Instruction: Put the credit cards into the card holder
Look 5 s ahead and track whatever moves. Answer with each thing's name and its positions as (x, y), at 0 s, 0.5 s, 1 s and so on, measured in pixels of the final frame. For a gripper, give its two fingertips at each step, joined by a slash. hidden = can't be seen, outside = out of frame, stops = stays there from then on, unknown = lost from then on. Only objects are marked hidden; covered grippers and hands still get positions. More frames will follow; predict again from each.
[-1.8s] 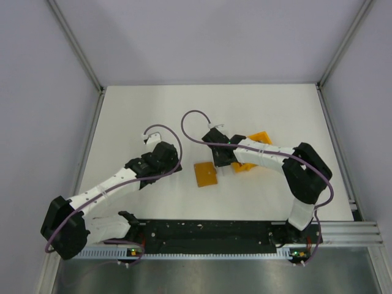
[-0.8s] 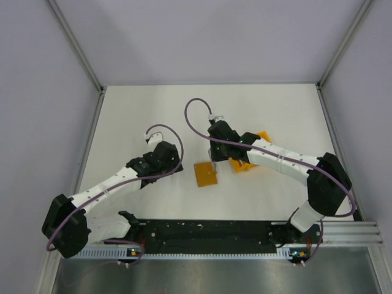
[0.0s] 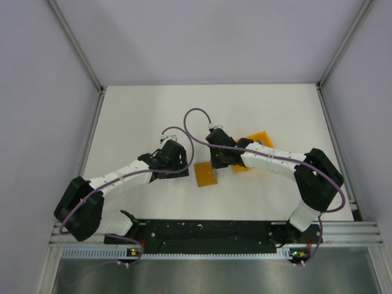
orange card holder: (206, 174) (206, 174) (205, 175) (205, 175) (204, 173) (203, 174) (199, 175) (194, 175) (192, 174) stops
silver credit card: (214, 170) (219, 172) (218, 171) (216, 170) (211, 166) (206, 169) (197, 170) (191, 172) (188, 172) (185, 171) (184, 171)
robot's left gripper: (172, 174)/(187, 172) (187, 175)/(187, 175) (192, 177)/(192, 177) (193, 177)/(193, 177) (194, 177)/(194, 177) (192, 173)/(192, 173) (188, 175)/(188, 175) (182, 174)/(182, 174) (175, 176)/(175, 176) (161, 175)/(169, 171) (163, 173)/(175, 167)
robot's right gripper: (214, 165)/(214, 165) (221, 168)/(221, 168) (218, 169)/(218, 169) (214, 170)/(215, 170) (209, 165)/(209, 165) (203, 170)/(203, 170) (193, 170)/(193, 170) (188, 174)/(188, 174) stops

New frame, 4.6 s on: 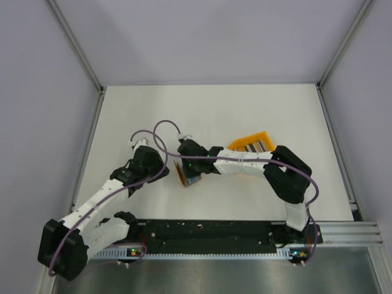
silver credit card: (184, 171) (184, 171) (185, 171) (190, 169) (200, 165) (199, 161) (199, 165) (200, 166) (200, 163) (200, 163) (199, 166)
robot's left gripper: (159, 174)/(168, 170) (167, 173)/(178, 166) (173, 174)/(174, 174) (171, 176)/(171, 176) (172, 176)/(172, 176) (175, 170)/(175, 170) (173, 177)/(173, 177) stops
robot's right gripper: (185, 175)/(185, 175) (185, 175)/(185, 175) (186, 175)/(186, 175) (196, 162)/(197, 162) (201, 162)/(201, 162) (199, 159)/(199, 159) (198, 164)/(198, 164) (200, 165)/(200, 165) (199, 161)/(199, 161) (199, 163)/(199, 163) (198, 166)/(198, 166)

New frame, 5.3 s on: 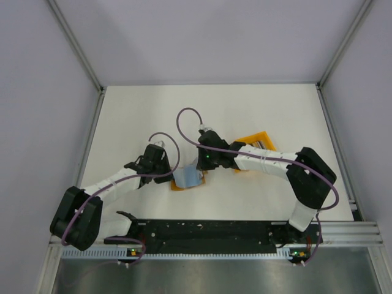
silver credit card: (198, 167) (197, 165) (198, 160) (202, 162) (204, 166) (202, 169) (197, 170) (191, 167) (200, 165) (206, 164) (204, 167)
robot's right gripper: (198, 167)/(198, 167) (191, 169)/(191, 169) (198, 158)/(198, 158) (203, 162)/(204, 162) (205, 166)/(205, 166) (201, 168)/(201, 168) (194, 171)/(194, 171) (190, 166)/(190, 166) (203, 157)/(203, 157) (206, 162)/(206, 162) (204, 166)/(204, 166)

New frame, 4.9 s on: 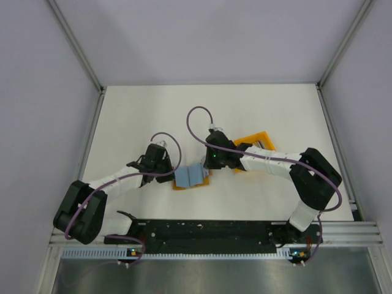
silver credit card: (205, 167) (199, 168) (201, 163) (201, 159) (191, 162) (188, 161) (186, 158) (189, 160) (197, 167) (200, 172) (202, 172)
robot's right gripper: (205, 166)/(205, 166) (198, 168)/(198, 168) (205, 167)/(205, 167) (199, 159)/(199, 159) (190, 161)/(190, 161) (185, 160)/(185, 160) (185, 157)/(185, 157) (189, 158)/(189, 158) (198, 169)/(198, 169) (197, 171)/(197, 171) (202, 173)/(202, 173)

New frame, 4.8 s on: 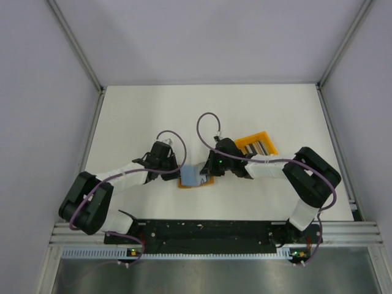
silver credit card: (202, 172) (202, 172) (201, 172) (201, 173) (200, 174) (199, 175) (200, 176) (200, 176) (198, 176) (196, 176) (194, 178)
robot's right gripper: (201, 173)/(201, 173) (200, 172)/(200, 172) (199, 173)/(199, 173) (199, 173)/(199, 173) (197, 174)/(197, 174) (194, 175)/(194, 175) (196, 171)/(203, 173) (194, 173)/(200, 174) (193, 176)/(196, 177) (193, 176)/(195, 176) (199, 169)/(204, 168)

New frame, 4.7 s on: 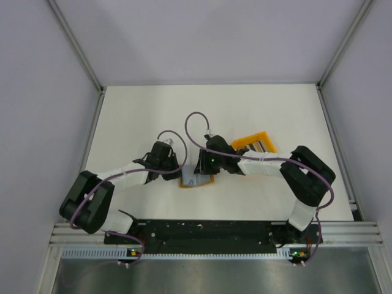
robot's right gripper: (195, 173)/(199, 173) (204, 170)/(209, 169) (202, 160)/(209, 160) (227, 144)/(235, 145) (232, 152)/(241, 153) (230, 158)/(239, 159) (231, 158)/(238, 159) (232, 157)/(237, 158) (233, 157)/(235, 158) (234, 156)/(236, 156) (237, 153)/(239, 154)

